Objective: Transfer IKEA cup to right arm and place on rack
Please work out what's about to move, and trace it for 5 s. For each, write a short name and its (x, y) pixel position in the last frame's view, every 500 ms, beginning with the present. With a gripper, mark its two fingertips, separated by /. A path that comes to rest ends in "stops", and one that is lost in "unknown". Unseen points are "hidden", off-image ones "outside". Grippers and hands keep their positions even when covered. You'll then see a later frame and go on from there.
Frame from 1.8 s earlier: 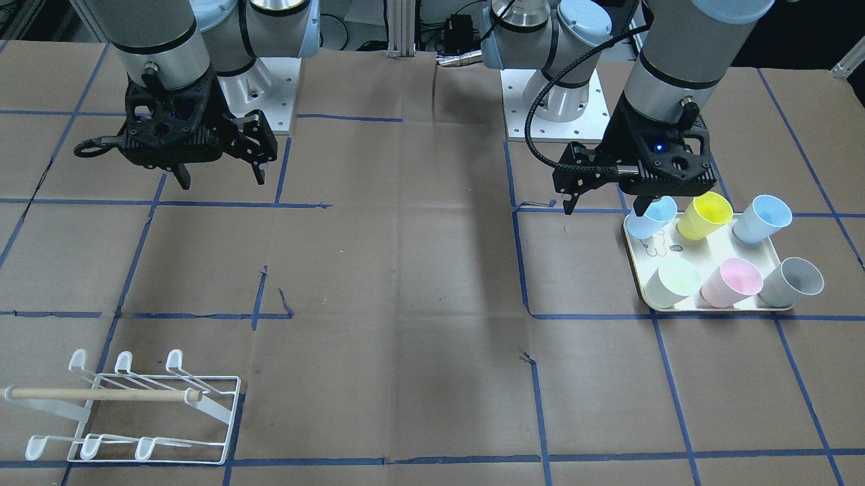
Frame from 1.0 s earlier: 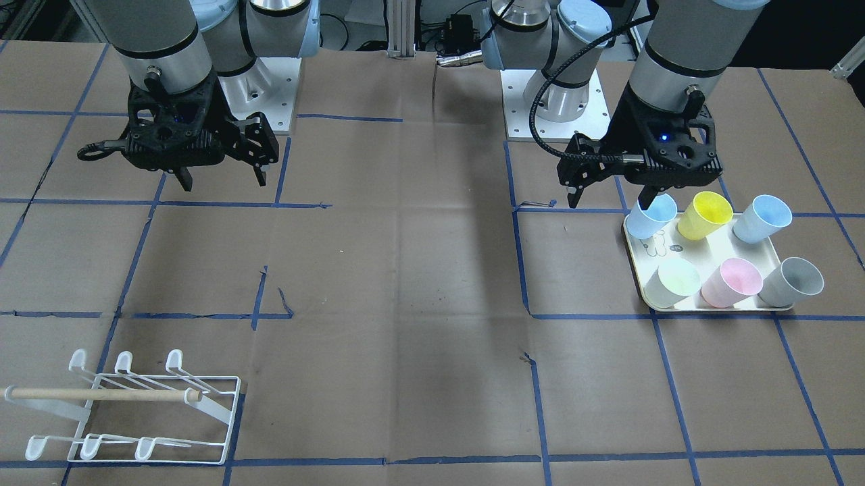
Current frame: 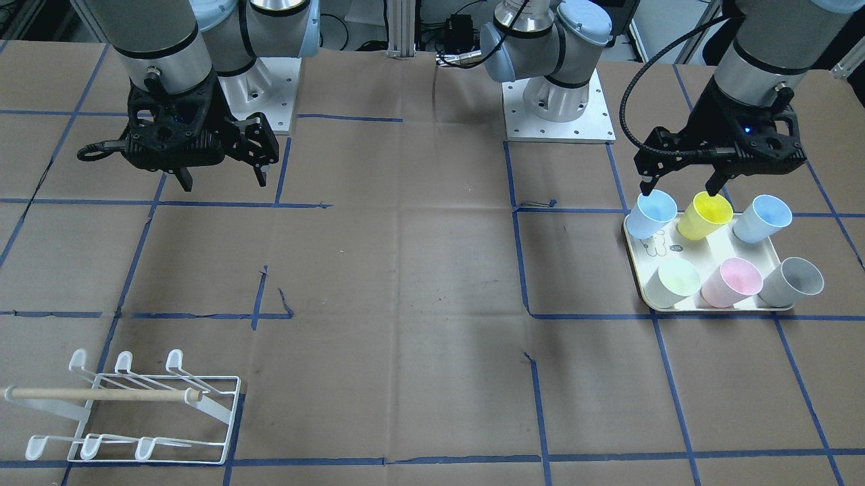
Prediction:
white cup: (672, 282) (672, 282) (672, 282) (672, 282) (672, 282) (672, 282) (678, 283) (687, 283) (714, 270) (758, 242) (740, 249)
robot's left gripper: (715, 189)/(658, 190) (724, 219)/(669, 221) (710, 261)/(660, 262) (687, 276)/(641, 276) (677, 274)/(632, 274) (683, 273)/(637, 273) (682, 274)/(642, 274) (671, 276)/(669, 276) (710, 265)/(709, 265) (747, 220)/(746, 220) (722, 231)/(720, 231)
robot's right gripper: (261, 182)/(193, 187) (261, 182)/(194, 187) (261, 182)/(195, 187) (262, 182)/(195, 187) (263, 182)/(196, 187) (264, 182)/(198, 187) (278, 186)/(214, 191) (314, 216)/(258, 217) (346, 222)/(305, 226) (356, 217)/(322, 228) (360, 221)/(331, 233)

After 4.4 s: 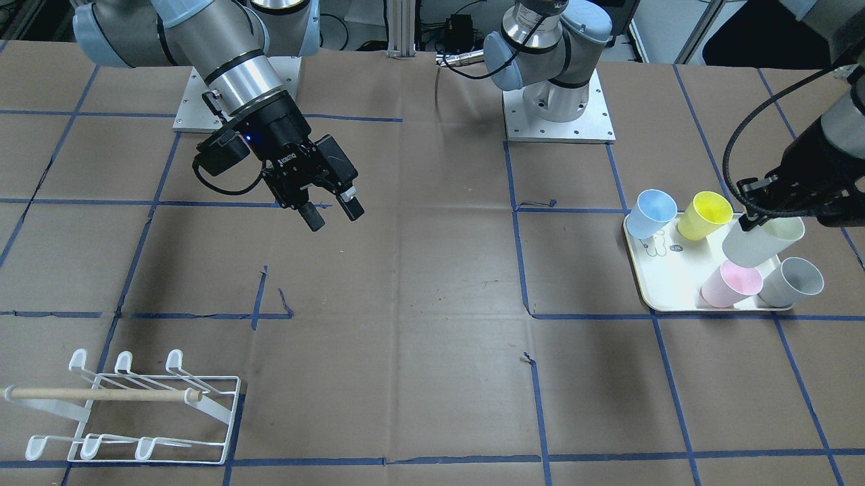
white cup: (762, 240) (744, 246) (718, 271) (690, 298) (632, 289) (571, 275) (529, 275) (489, 275) (457, 270) (430, 261) (428, 261)
robot's left gripper: (743, 228)/(742, 228) (728, 226)/(727, 226) (703, 253)/(701, 253) (655, 261)/(654, 260) (596, 243)/(595, 242) (547, 250)/(546, 248) (504, 264)/(503, 263) (480, 250)/(479, 248) (440, 239)/(440, 238) (429, 235)/(429, 234) (429, 235)/(428, 234)
robot's right gripper: (355, 218)/(321, 228) (359, 220)/(330, 231) (361, 223)/(333, 236) (361, 224)/(333, 237) (358, 233)/(336, 246) (358, 245)/(348, 253) (352, 262)/(345, 266) (357, 269)/(349, 272) (400, 271)/(388, 274) (412, 271)/(400, 274) (421, 275)/(408, 276)

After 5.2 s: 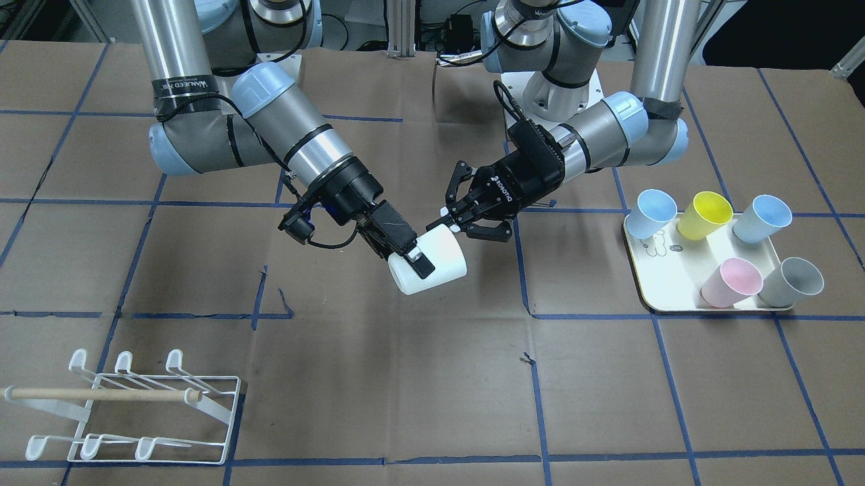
white cup: (428, 261) (428, 260) (427, 259) (427, 258) (418, 262) (391, 279) (303, 327) (179, 392) (146, 421) (122, 446) (127, 448)
robot's left gripper: (429, 235)/(428, 233) (428, 234)/(428, 233) (428, 233)/(427, 232) (430, 230)/(428, 228) (444, 244)/(423, 210) (482, 264)/(441, 214) (541, 294)/(490, 251) (615, 343)/(554, 314) (647, 339)/(583, 328) (639, 259)/(575, 254) (635, 188)/(573, 184)
robot's right gripper: (426, 274)/(412, 275) (432, 273)/(418, 275) (435, 277)/(422, 278) (436, 277)/(424, 278) (435, 277)/(424, 278) (414, 293)/(403, 296) (303, 348)/(282, 357) (196, 411)/(145, 417) (126, 468)/(63, 473) (137, 476)/(75, 481) (151, 463)/(95, 467)

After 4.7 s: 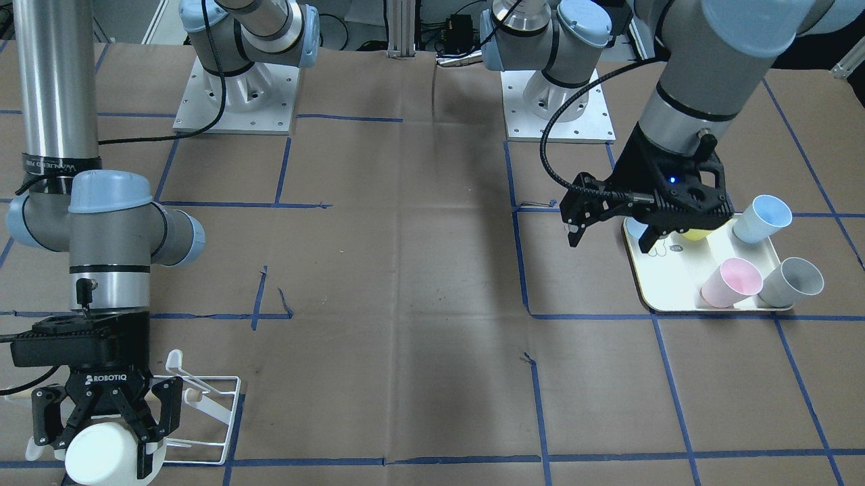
white cup: (114, 455) (134, 444) (151, 449) (160, 452) stops
light blue cup: (651, 213) (651, 213) (651, 213) (651, 213) (651, 213) (651, 213) (651, 213) (654, 213) (669, 213) (683, 212) (699, 240)
robot's left gripper: (639, 224)/(575, 219) (636, 181)/(574, 177) (682, 173)/(624, 171) (712, 168)/(662, 166) (701, 180)/(654, 178) (671, 204)/(629, 202) (658, 209)/(617, 207) (655, 206)/(625, 205) (643, 207)/(641, 207) (666, 201)/(665, 201) (719, 180)/(718, 180)
robot's right gripper: (143, 473)/(84, 478) (152, 461)/(94, 465) (159, 456)/(81, 462) (161, 457)/(79, 467) (208, 416)/(130, 441) (307, 345)/(241, 387) (380, 308)/(330, 350) (375, 313)/(345, 343) stops

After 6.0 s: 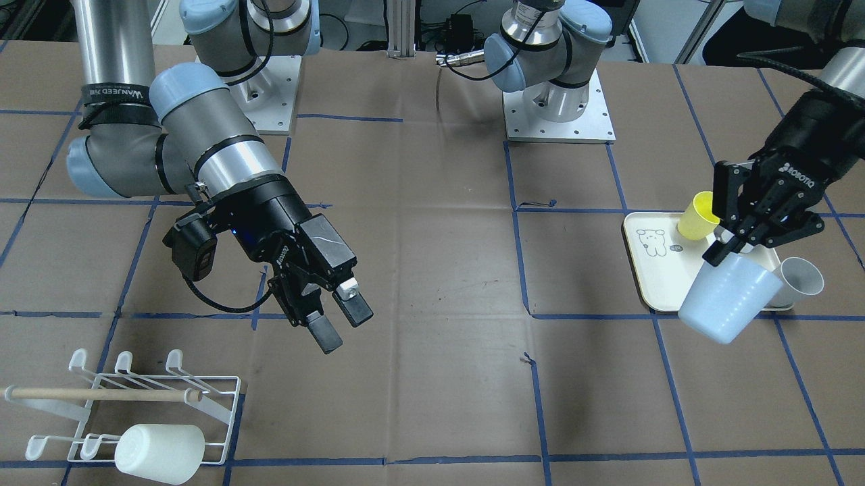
light blue cup: (730, 297) (637, 325) (561, 328) (497, 314) (450, 303) (440, 300) (431, 296) stops
robot's left gripper: (711, 264)/(710, 263) (626, 297)/(624, 296) (519, 295)/(518, 293) (454, 277)/(453, 276) (438, 273)/(437, 272) (425, 271)/(424, 269) stops
robot's right gripper: (360, 322)/(335, 347) (352, 304)/(341, 318) (341, 278)/(338, 287) (340, 276)/(342, 280) (371, 283)/(365, 285) (385, 286)/(372, 293) (408, 293)/(392, 299) (424, 297)/(405, 304) (426, 304)/(407, 309) (429, 305)/(410, 310) (430, 311)/(416, 314)

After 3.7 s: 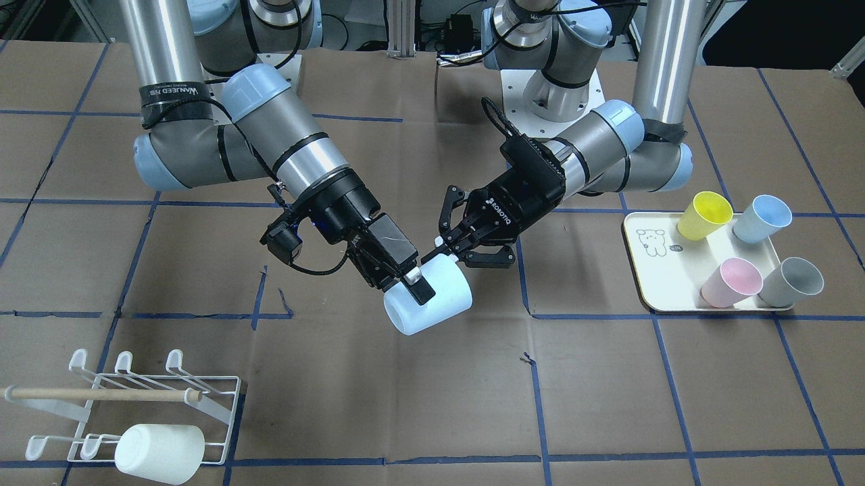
light blue cup: (428, 296) (429, 296) (429, 296) (430, 296) (430, 296) (392, 316) (341, 344) (278, 373) (165, 411) (51, 448) (16, 459)
robot's left gripper: (425, 268)/(424, 267) (425, 267)/(424, 266) (425, 267)/(424, 266) (429, 273)/(426, 269) (446, 289)/(418, 254) (469, 285)/(424, 232) (526, 264)/(475, 214) (588, 318)/(527, 276) (644, 366)/(577, 346) (658, 307)/(593, 303) (646, 194)/(583, 191)
robot's right gripper: (425, 299)/(406, 305) (427, 305)/(408, 310) (430, 308)/(413, 312) (431, 311)/(416, 314) (431, 311)/(416, 315) (431, 312)/(416, 315) (404, 331)/(392, 333) (280, 387)/(266, 393) (145, 432)/(99, 443) outside outside

